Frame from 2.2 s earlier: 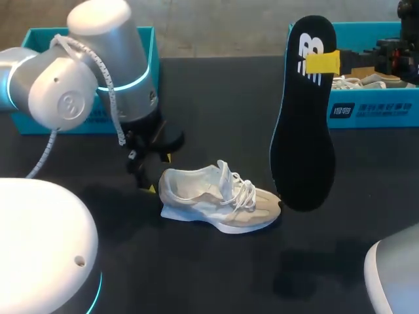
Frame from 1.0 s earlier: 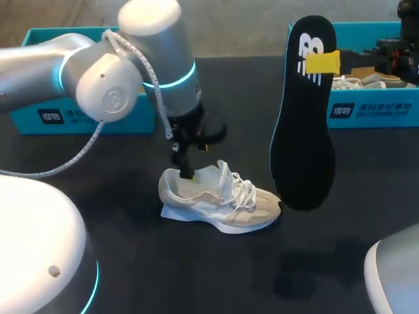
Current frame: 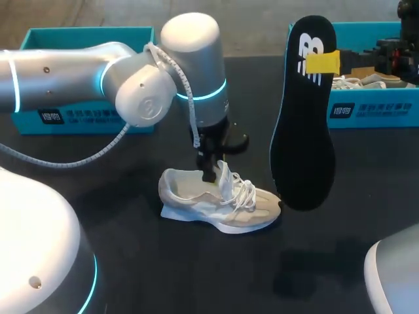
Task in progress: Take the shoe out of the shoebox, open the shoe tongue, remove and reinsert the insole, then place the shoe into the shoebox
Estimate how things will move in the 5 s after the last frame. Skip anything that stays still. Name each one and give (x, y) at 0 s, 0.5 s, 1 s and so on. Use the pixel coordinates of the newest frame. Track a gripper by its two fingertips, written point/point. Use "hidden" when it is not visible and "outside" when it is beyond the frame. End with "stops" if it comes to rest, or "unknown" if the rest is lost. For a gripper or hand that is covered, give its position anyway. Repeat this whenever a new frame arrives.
white and beige sneaker: (218, 200) (218, 199) (218, 197) (215, 196) (205, 200) (193, 207) (189, 208) (195, 209) (201, 211) (206, 211) (207, 209)
robot's left gripper: (219, 164)/(213, 184) (215, 178)/(212, 185) (216, 181)/(215, 182) (213, 175)/(212, 176) (205, 178)/(204, 179) (197, 188)/(195, 189) (195, 187)/(194, 187) (203, 190)/(201, 190) (214, 193)/(212, 193) (224, 195)/(219, 195) (246, 186)/(214, 187)

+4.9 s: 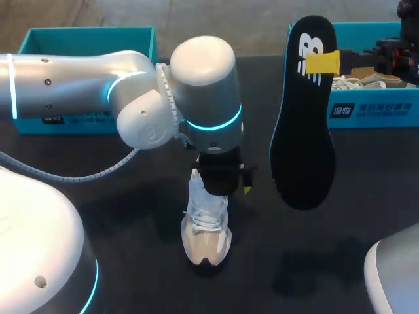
black and blue insole: (304, 116) (304, 116) (304, 116) (304, 116) (304, 116) (304, 116) (304, 116) (304, 116) (306, 113) (308, 108) (303, 94)
robot's left gripper: (241, 190)/(216, 190) (245, 172)/(210, 175) (239, 157)/(204, 163) (226, 130)/(193, 142) (194, 114)/(170, 132) (193, 111)/(172, 133) (189, 96)/(174, 122) (188, 91)/(185, 120) (189, 90)/(189, 120) stops
robot's right gripper: (305, 65)/(305, 65) (305, 65)/(305, 65) (305, 65)/(305, 65) (305, 65)/(305, 65) (305, 65)/(305, 65) (305, 65)/(305, 65) (305, 65)/(305, 65) (305, 65)/(305, 65) (305, 65)/(305, 65) (309, 62)/(309, 62) (303, 37)/(302, 38)

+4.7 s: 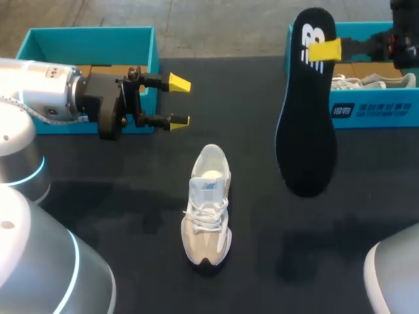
black and blue insole: (308, 106) (300, 86) (294, 71) (288, 64) (271, 65) (260, 73) (252, 74) (236, 78) (228, 83) (225, 85) (223, 86)
robot's right gripper: (308, 54)/(308, 54) (298, 30)/(297, 30) (285, 19)/(285, 19) (283, 15)/(283, 16) (263, 12)/(263, 13) (254, 23)/(254, 24) (250, 25)/(250, 26) (236, 31)/(236, 33) (229, 38)/(229, 39) (225, 39)/(225, 40) (223, 42)/(223, 43)

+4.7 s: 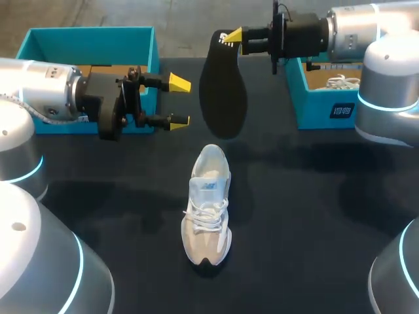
black and blue insole: (223, 86) (223, 86) (223, 86) (223, 85) (224, 83) (223, 82) (221, 81) (219, 80) (193, 81) (177, 90) (172, 100)
robot's left gripper: (189, 89)/(188, 120) (198, 84)/(197, 113) (208, 79)/(209, 107) (215, 82)/(215, 97) (218, 82)/(218, 92) (222, 85)/(222, 87) (222, 84)/(222, 86) (214, 84)/(214, 86) (188, 83)/(188, 85) (172, 92)/(172, 94) (169, 102)/(169, 105)
robot's right gripper: (224, 41)/(224, 43) (223, 42)/(223, 43) (223, 42)/(223, 43) (223, 42)/(224, 43) (224, 42)/(224, 43) (224, 42)/(224, 43) (223, 39)/(224, 45) (226, 22)/(228, 58) (239, 31)/(240, 70) (247, 38)/(247, 75) (248, 38)/(248, 75)

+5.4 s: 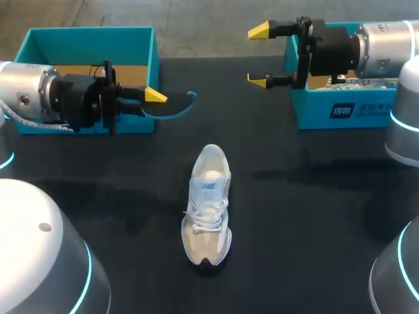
black and blue insole: (170, 106) (172, 97) (170, 95) (167, 99) (167, 102) (168, 105) (169, 109) (172, 113) (177, 116) (180, 115) (181, 116)
robot's left gripper: (165, 102)/(165, 104) (166, 91)/(166, 94) (167, 87)/(167, 90) (157, 84)/(156, 85) (163, 82)/(162, 83) (162, 79)/(161, 79) (165, 83)/(165, 82) (169, 86)/(168, 85) (174, 90)/(174, 88) (178, 89)/(178, 87) (179, 89)/(178, 87)

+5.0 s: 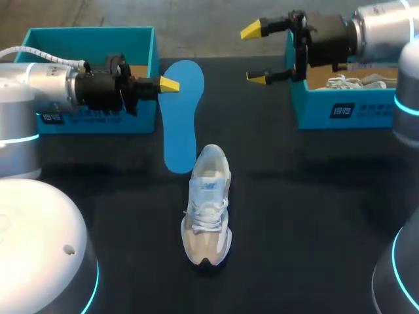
robot's right gripper: (241, 39)/(246, 74) (232, 19)/(249, 54) (221, 10)/(249, 43) (203, 13)/(238, 41) (179, 14)/(221, 36) (160, 20)/(205, 34) (151, 31)/(196, 37) (143, 32)/(189, 38) (164, 31)/(209, 42) (187, 34)/(230, 50) (203, 39)/(240, 62)

